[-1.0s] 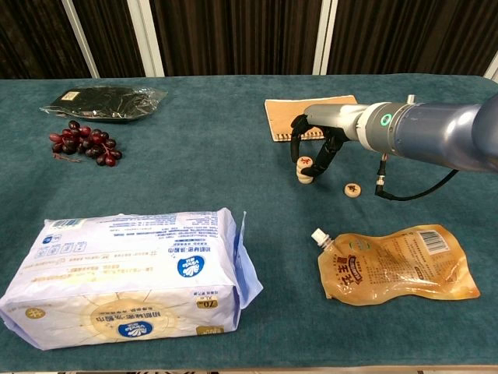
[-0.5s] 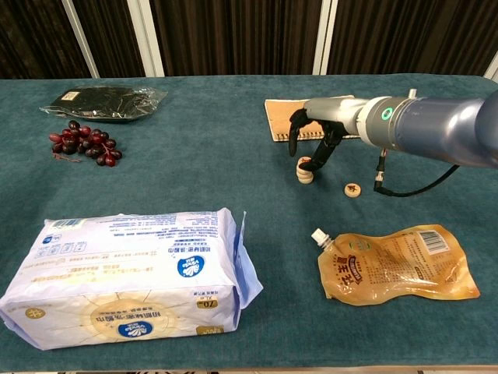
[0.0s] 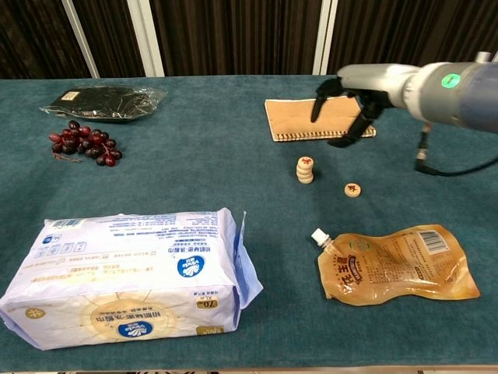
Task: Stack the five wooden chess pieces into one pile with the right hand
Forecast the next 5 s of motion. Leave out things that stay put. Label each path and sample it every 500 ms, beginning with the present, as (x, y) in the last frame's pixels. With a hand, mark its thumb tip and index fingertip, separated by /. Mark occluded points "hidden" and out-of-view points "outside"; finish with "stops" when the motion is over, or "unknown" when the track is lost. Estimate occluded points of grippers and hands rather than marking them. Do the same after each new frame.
round wooden chess piece with dark character: (352, 190) (352, 190) (352, 190) (352, 190) (352, 190) (353, 191) (355, 192) (352, 187) (335, 165) (310, 156) (302, 159)
right robot hand: (329, 142)/(314, 120) (371, 181)/(354, 153) (368, 196)/(354, 171) (364, 196)/(353, 179) (360, 197)/(350, 181) (355, 200)/(348, 185) (354, 200)/(349, 187) (351, 195)/(347, 181) (335, 173)/(330, 159) (310, 164)/(305, 150) (302, 165)/(297, 153)

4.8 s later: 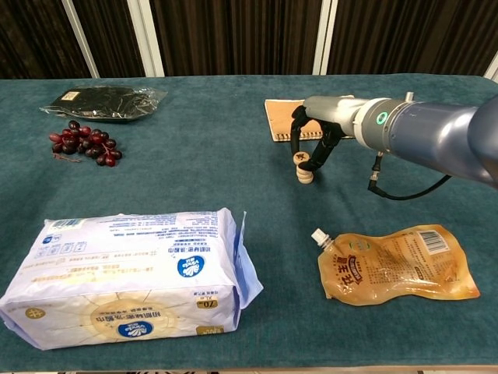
right robot hand: (301, 166)/(296, 153) (303, 164)/(299, 153) (305, 163)/(300, 152) (304, 163)/(300, 151) (303, 163)/(300, 151) (304, 164)/(300, 152) (304, 164)/(298, 153) (307, 144)/(300, 130) (388, 125)/(371, 88) outside outside

